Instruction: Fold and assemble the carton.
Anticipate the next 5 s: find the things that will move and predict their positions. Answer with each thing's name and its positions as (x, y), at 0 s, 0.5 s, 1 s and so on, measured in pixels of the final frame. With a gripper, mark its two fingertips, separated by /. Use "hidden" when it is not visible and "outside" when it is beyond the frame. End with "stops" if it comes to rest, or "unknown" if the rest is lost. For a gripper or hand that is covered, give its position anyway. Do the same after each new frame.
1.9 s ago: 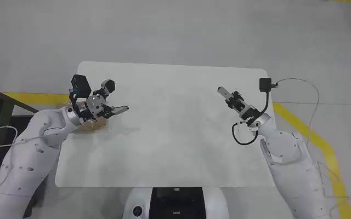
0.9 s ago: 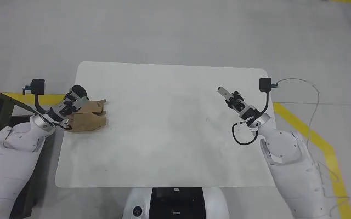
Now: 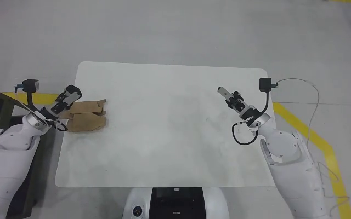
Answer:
brown cardboard carton: (84, 115) (84, 115) (84, 115) (84, 115) (84, 115) (84, 114) (84, 110) (90, 102) (100, 96) (120, 92) (136, 89)
robot's left gripper: (78, 89)/(78, 95) (48, 92)/(37, 83) (39, 102)/(29, 88) (45, 113)/(38, 97) (55, 119)/(50, 103) (61, 113)/(59, 104) (58, 104)/(58, 103) (52, 89)/(52, 88) (78, 72)/(78, 72) (103, 64)/(103, 64) (113, 63)/(113, 63)

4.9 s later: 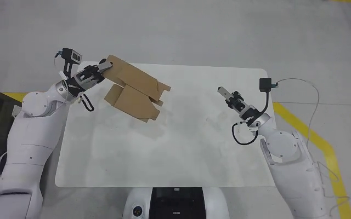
brown cardboard carton: (135, 89) (138, 89) (141, 89) (148, 84) (150, 84) (154, 88) (157, 91) (158, 93) (159, 95) (158, 96) (156, 92)
robot's left gripper: (113, 63)/(113, 63) (113, 63)/(113, 63) (119, 63)/(119, 63) (128, 59)/(128, 58) (131, 59)/(130, 59) (138, 63)/(138, 63) (138, 68)/(138, 68) (140, 71)/(140, 71) (140, 71)/(140, 71) (140, 71)/(140, 71) (137, 68)/(137, 68)
robot's right gripper: (219, 89)/(228, 94) (219, 89)/(228, 94) (209, 94)/(216, 97) (182, 115)/(186, 114) (180, 117)/(182, 114) (176, 119)/(171, 121) (179, 115)/(171, 116) (179, 112)/(169, 114) (175, 109)/(166, 112) (169, 111)/(161, 115) (165, 106)/(161, 109)

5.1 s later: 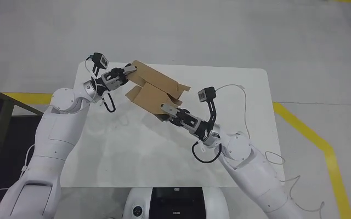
brown cardboard carton: (155, 91) (155, 88) (158, 89) (161, 88) (162, 90) (157, 99) (155, 104) (152, 108) (148, 108) (147, 106) (147, 103)
robot's left gripper: (137, 67)/(137, 67) (136, 68)/(136, 68) (136, 76)/(136, 76) (135, 80)/(135, 80) (129, 81)/(123, 70) (134, 92)/(120, 79) (141, 101)/(128, 86) (144, 106)/(129, 91) (146, 104)/(137, 95) (147, 105)/(143, 100) (145, 102)/(145, 102)
robot's right gripper: (163, 106)/(161, 108) (163, 103)/(163, 103) (171, 96)/(171, 96) (178, 90)/(177, 90) (173, 96)/(173, 96) (169, 106)/(169, 106) (168, 110)/(168, 110) (165, 113)/(165, 113) (162, 112)/(162, 112) (161, 111)/(161, 111) (162, 109)/(161, 109)

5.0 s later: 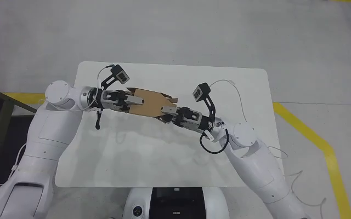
brown cardboard carton: (147, 103) (142, 96) (138, 92) (137, 91) (139, 92) (143, 96) (147, 99) (150, 103) (150, 106) (149, 107) (149, 112)
robot's left gripper: (145, 102)/(145, 102) (140, 93)/(140, 93) (136, 90)/(136, 89) (135, 89)/(135, 89) (135, 86)/(135, 86) (142, 96)/(142, 96) (144, 97)/(144, 96) (151, 102)/(151, 102) (153, 109)/(153, 109) (150, 107)/(150, 107) (147, 106)/(147, 106)
robot's right gripper: (162, 109)/(161, 109) (172, 94)/(164, 111) (174, 95)/(170, 108) (174, 95)/(170, 108) (175, 94)/(171, 108) (176, 92)/(166, 106) (180, 84)/(167, 99) (172, 89)/(159, 103) (162, 93)/(156, 105) (172, 93)/(164, 104) (175, 98)/(166, 109)

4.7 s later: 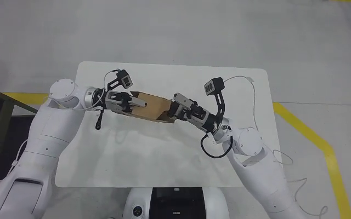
brown cardboard carton: (148, 107) (150, 115) (152, 123) (151, 119) (145, 110) (151, 103) (153, 101) (148, 94) (143, 88) (151, 92) (156, 94)
robot's left gripper: (147, 105)/(147, 105) (149, 111)/(149, 111) (151, 120)/(151, 120) (148, 118)/(148, 118) (144, 107)/(144, 107) (149, 100)/(149, 100) (151, 98)/(151, 98) (144, 89)/(144, 89) (138, 81)/(138, 80) (152, 89)/(152, 88) (155, 86)/(154, 86)
robot's right gripper: (177, 96)/(168, 106) (177, 96)/(168, 106) (180, 96)/(170, 106) (183, 95)/(170, 105) (181, 99)/(168, 109) (169, 108)/(157, 117) (167, 108)/(156, 118) (173, 107)/(161, 117) (190, 102)/(180, 116) (183, 102)/(174, 116) (179, 104)/(172, 118)

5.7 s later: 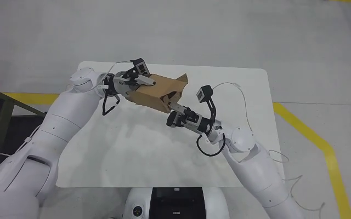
brown cardboard carton: (157, 93) (157, 93) (156, 94) (154, 98) (151, 106) (151, 105) (152, 102) (150, 94) (149, 89) (150, 93) (151, 97)
robot's left gripper: (156, 84)/(156, 84) (157, 83)/(156, 83) (156, 83)/(156, 83) (153, 86)/(153, 86) (153, 97)/(153, 97) (154, 95)/(154, 95) (155, 93)/(155, 92) (152, 90)/(152, 89) (151, 80)/(151, 80) (153, 86)/(153, 86) (154, 91)/(154, 91)
robot's right gripper: (171, 103)/(166, 116) (169, 104)/(166, 117) (167, 105)/(164, 118) (188, 96)/(180, 107) (200, 90)/(183, 96) (195, 94)/(176, 97) (184, 95)/(167, 100) (190, 88)/(172, 95) (190, 96)/(169, 104) (185, 92)/(168, 100) (190, 88)/(172, 98)

